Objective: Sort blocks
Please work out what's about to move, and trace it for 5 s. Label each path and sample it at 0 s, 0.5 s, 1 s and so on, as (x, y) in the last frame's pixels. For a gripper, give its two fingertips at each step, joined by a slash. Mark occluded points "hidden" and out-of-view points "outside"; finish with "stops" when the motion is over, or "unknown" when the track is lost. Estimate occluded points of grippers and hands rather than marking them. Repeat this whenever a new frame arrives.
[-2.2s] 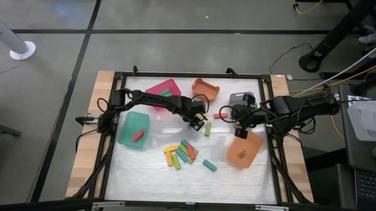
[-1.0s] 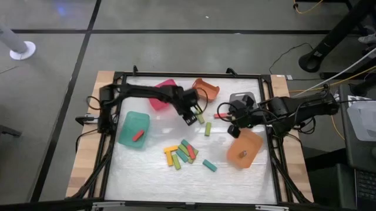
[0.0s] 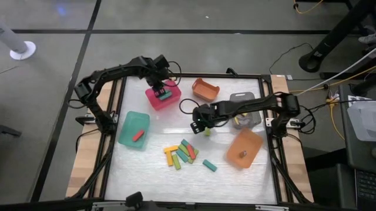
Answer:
teal block: (160, 93) (159, 99) (159, 101) (160, 102) hidden hidden (160, 103) stops
green block: (208, 129) (208, 129) (208, 129) (208, 129) hidden hidden hidden hidden hidden (203, 86) (203, 86)
robot's left gripper: (159, 87)/(160, 89) (157, 95)/(158, 97) (159, 95)/(160, 99) (156, 96)/(157, 100) (160, 109)/(160, 112) (157, 123)/(156, 127) (165, 132)/(165, 136) (175, 142)/(173, 147) (174, 156)/(171, 159) (172, 154)/(168, 157) (172, 154)/(168, 157)
robot's right gripper: (199, 128)/(206, 125) (203, 131)/(211, 129) (205, 128)/(213, 126) (206, 131)/(213, 129) (209, 131)/(211, 130) (199, 120)/(201, 118) (204, 87)/(206, 85) (203, 85)/(207, 82) (203, 83)/(207, 79) (202, 86)/(205, 82) (202, 86)/(205, 82)

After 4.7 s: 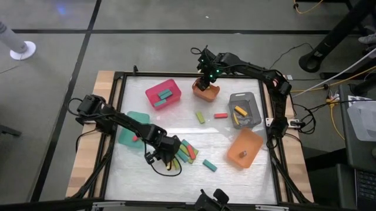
yellow block: hidden hidden hidden hidden (196, 141) (225, 114) hidden (246, 121) stops
red block: (221, 115) (221, 115) (221, 115) (221, 115) (221, 115) (221, 115) (221, 115) (221, 115) (221, 115) (221, 115) (199, 117)
robot's left gripper: (171, 154)/(166, 157) (172, 155)/(168, 157) (172, 154)/(168, 156) (171, 155)/(168, 157) (197, 136)/(196, 139) (231, 112)/(231, 115) (241, 107)/(241, 111) (235, 107)/(237, 114) (222, 110)/(223, 117) (218, 113)/(218, 119) (207, 114)/(208, 117)
robot's right gripper: (202, 86)/(205, 82) (202, 86)/(205, 82) (202, 86)/(205, 82) (210, 81)/(213, 77) (225, 89)/(228, 84) (227, 102)/(229, 96) stops

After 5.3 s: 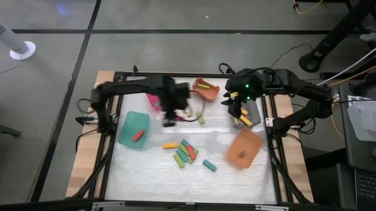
red block: (177, 118) (141, 121) (136, 131) (135, 135) (133, 138) (128, 135) stops
robot's left gripper: (173, 116)/(173, 119) (138, 121)/(139, 124) (126, 129)/(128, 132) (126, 131)/(129, 136) (129, 131)/(132, 137) (149, 134)/(152, 139) (163, 128)/(165, 133) (164, 129)/(166, 134) (169, 137)/(169, 144) (168, 142)/(168, 148) (172, 142)/(172, 145)
robot's right gripper: (222, 103)/(224, 97) (204, 108)/(208, 103) (204, 109)/(207, 106) (200, 115)/(204, 111) (199, 119)/(203, 116) (195, 118)/(197, 115) (196, 93)/(199, 90) (202, 87)/(206, 84) (198, 94)/(202, 91) (195, 101)/(198, 97) (197, 107)/(200, 102)

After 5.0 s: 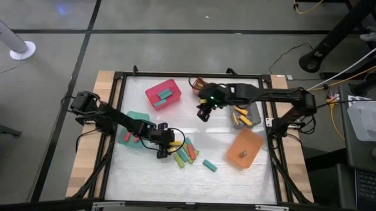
yellow block: (175, 144) (200, 131) (226, 117) (241, 111) (240, 112) (242, 114) stops
robot's left gripper: (172, 142)/(172, 145) (199, 125)/(199, 128) (227, 109)/(228, 112) (241, 112)/(242, 115) (237, 112)/(238, 115) (233, 108)/(235, 114) (206, 103)/(206, 110) (193, 96)/(192, 104) (171, 90)/(171, 99) (153, 99)/(152, 107) (142, 115)/(143, 121)
robot's right gripper: (197, 107)/(200, 102) (202, 127)/(204, 122) (208, 139)/(210, 133) (217, 152)/(220, 147) (217, 151)/(220, 146) (217, 152)/(220, 146) (215, 160)/(218, 155) (213, 171)/(215, 165) (211, 170)/(213, 165) (211, 168)/(212, 165) (193, 153)/(194, 149)

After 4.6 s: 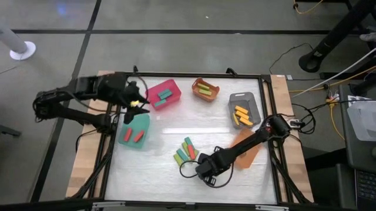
red block: (191, 152) (183, 147) (183, 147) (183, 147) (183, 147) (183, 147) (183, 147) (183, 147) (182, 144) (158, 135) (139, 129)
teal block: (190, 144) hidden (185, 137) stops
green block: (186, 149) (179, 144) stops
robot's left gripper: (150, 103)/(150, 111) (144, 117)/(144, 123) (153, 123)/(153, 128) (160, 124)/(160, 130) (175, 133)/(174, 140) (185, 140)/(184, 147) (184, 143)/(183, 151) (183, 143)/(182, 150) (183, 144)/(183, 147) (158, 134)/(158, 138) (132, 127)/(134, 130)
robot's right gripper: (210, 167)/(212, 164) (187, 146)/(188, 142) (167, 101)/(169, 98) (165, 92)/(168, 88) (169, 92)/(173, 87) (180, 88)/(183, 83) (182, 95)/(185, 89) (180, 107)/(182, 100) (186, 126)/(190, 120) (192, 130)/(197, 125) (183, 133)/(188, 129)

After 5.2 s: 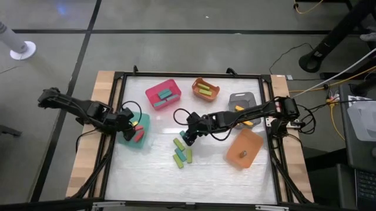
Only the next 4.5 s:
teal block: (185, 137) (185, 137) (183, 136) (181, 135) (176, 126) (164, 100) stops
robot's left gripper: (133, 128)/(135, 131) (134, 129)/(137, 133) (134, 129)/(137, 132) (135, 128)/(138, 131) (139, 127)/(142, 131) (148, 124)/(151, 127) (160, 124)/(162, 129) (177, 134)/(176, 140) (180, 138)/(178, 145) (180, 140)/(177, 145)
robot's right gripper: (185, 134)/(190, 129) (185, 138)/(189, 134) (183, 138)/(187, 134) (184, 137)/(189, 133) (175, 131)/(178, 129) (167, 91)/(169, 89) (166, 94)/(170, 91) (175, 92)/(179, 88) (182, 98)/(185, 94) (182, 118)/(185, 113)

